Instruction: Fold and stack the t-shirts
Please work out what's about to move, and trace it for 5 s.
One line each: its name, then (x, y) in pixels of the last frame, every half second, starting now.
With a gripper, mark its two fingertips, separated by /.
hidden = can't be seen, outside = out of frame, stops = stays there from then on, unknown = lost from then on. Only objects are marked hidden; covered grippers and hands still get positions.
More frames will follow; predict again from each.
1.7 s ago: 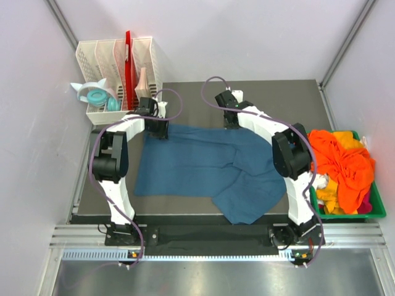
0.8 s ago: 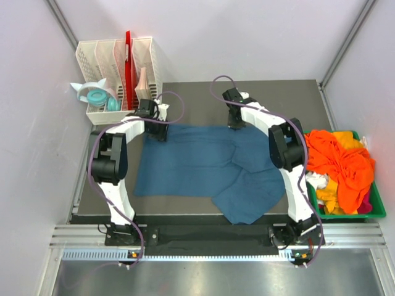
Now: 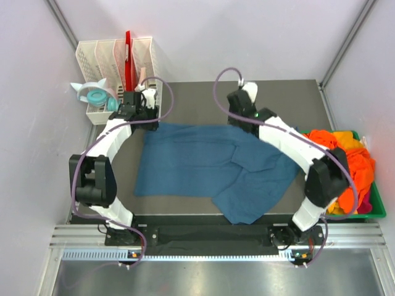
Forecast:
robot's left gripper: (151, 125)/(159, 127) (146, 148)/(154, 150) (141, 155)/(149, 157) (143, 158)/(151, 160) (143, 158)/(151, 160) (143, 158)/(151, 160) (143, 159)/(151, 161) (144, 159)/(152, 161) (145, 159)/(153, 161) (145, 159)/(153, 160) (139, 160)/(147, 163)
robot's right gripper: (232, 119)/(241, 120) (240, 167)/(249, 168) (239, 203)/(249, 204) (240, 226)/(251, 227) (240, 224)/(251, 225) (240, 223)/(250, 225) (240, 223)/(250, 226) (236, 214)/(247, 216) (238, 214)/(239, 215) (237, 200)/(237, 200) (243, 202)/(243, 202)

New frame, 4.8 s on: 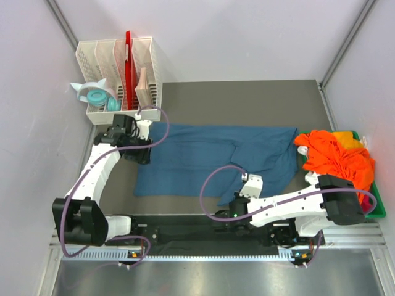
blue t-shirt: (217, 163) (217, 163) (217, 163) (217, 163) (217, 163) (217, 164) (218, 165) (218, 161) (219, 156) stops
robot's left gripper: (141, 160)/(150, 163) (140, 173)/(147, 175) (144, 170)/(151, 169) (140, 173)/(147, 172) (141, 151)/(148, 151) (159, 145)/(165, 146) (162, 145)/(168, 146) (162, 137)/(169, 137) (164, 130)/(170, 130) (161, 128)/(169, 129) (151, 139)/(160, 140)
robot's right gripper: (243, 201)/(243, 202) (241, 201)/(242, 201) (240, 199)/(241, 199) (239, 198)/(240, 198) (227, 180)/(245, 184) (255, 152)/(256, 152) (244, 153)/(245, 153) (243, 146)/(243, 146) (243, 136)/(243, 136) (236, 131)/(248, 134) (234, 195)/(245, 197)

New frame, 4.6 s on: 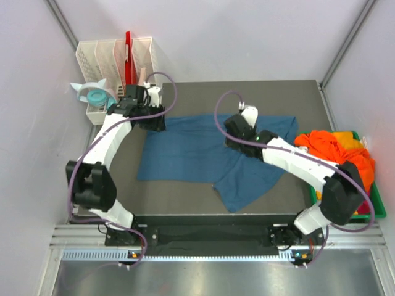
robot's left gripper: (157, 128)/(166, 129) (152, 140)/(161, 141) (152, 146)/(161, 147) (150, 151)/(159, 152) (147, 155)/(155, 156) (149, 157)/(157, 158) (149, 158)/(157, 159) (149, 159)/(156, 160) (140, 167)/(148, 166) (135, 171)/(144, 170) (133, 174)/(140, 173)
robot's right gripper: (229, 140)/(240, 142) (233, 197)/(244, 199) (230, 206)/(240, 208) (237, 207)/(237, 207) (233, 212)/(234, 212) (224, 213)/(237, 215) (225, 216)/(234, 218) (233, 216)/(233, 216) (229, 212)/(229, 212) stops

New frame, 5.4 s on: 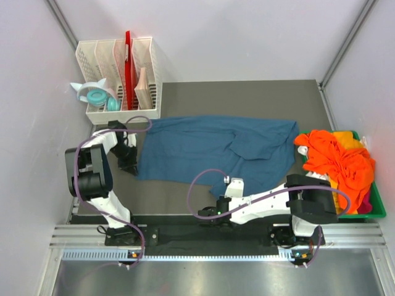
blue t-shirt: (219, 155) (218, 151) (218, 147) (218, 144) (222, 140) (223, 137) (225, 134) (227, 132) (229, 133) (229, 134) (219, 136)
robot's left gripper: (138, 174)/(138, 174) (138, 161)/(138, 161) (136, 157)/(136, 157) (134, 146)/(134, 146) (133, 136)/(133, 136) (132, 137)/(132, 137) (131, 133)/(131, 133) (131, 118)/(131, 118) (145, 118)/(145, 118) (145, 123)/(145, 123) (137, 128)/(137, 128)
robot's right gripper: (231, 209)/(232, 209) (238, 198)/(238, 198) (240, 183)/(240, 183) (264, 147)/(264, 147) (266, 126)/(267, 126) (273, 117)/(274, 117) (278, 100)/(278, 100) (283, 102)/(283, 102) (288, 105)/(289, 105) (287, 109)/(287, 109) (279, 122)/(280, 122)

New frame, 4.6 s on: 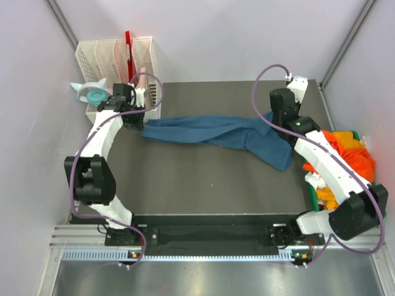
blue t-shirt: (228, 134) (218, 137) (215, 142) (217, 145) (220, 145) stops
robot's left gripper: (143, 129)/(143, 129) (137, 130)/(137, 130) (136, 143)/(136, 143) (133, 147)/(133, 147) (139, 144)/(139, 144) (141, 146)/(141, 146) (144, 147)/(144, 147) (144, 145)/(144, 145) (144, 148)/(144, 148) (137, 141)/(149, 142) (158, 140)/(158, 140)
robot's right gripper: (286, 111)/(287, 111) (278, 129)/(278, 129) (283, 145)/(284, 145) (286, 142)/(286, 142) (289, 133)/(290, 133) (282, 132)/(282, 132) (280, 133)/(281, 133) (278, 129)/(278, 129) (276, 125)/(277, 125) (265, 117)/(283, 120) (257, 135)/(257, 135)

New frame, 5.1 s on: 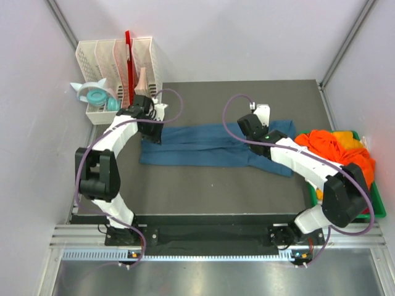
robot's left gripper: (160, 144)/(160, 144) (162, 158)/(162, 158) (161, 151)/(161, 151) (159, 137)/(159, 137) (153, 126)/(153, 126) (159, 148)/(159, 148) (158, 153)/(158, 153) (158, 155)/(158, 155) (153, 146)/(154, 146) (148, 144)/(149, 144) (149, 136)/(150, 136)
robot's right gripper: (256, 139)/(257, 139) (256, 142)/(256, 142) (253, 144)/(253, 144) (253, 144)/(253, 145) (250, 146)/(250, 146) (265, 147)/(266, 147) (258, 141)/(258, 141) (256, 120)/(256, 120) (244, 120)/(250, 121) (235, 152)/(240, 152) (242, 145)/(251, 148)

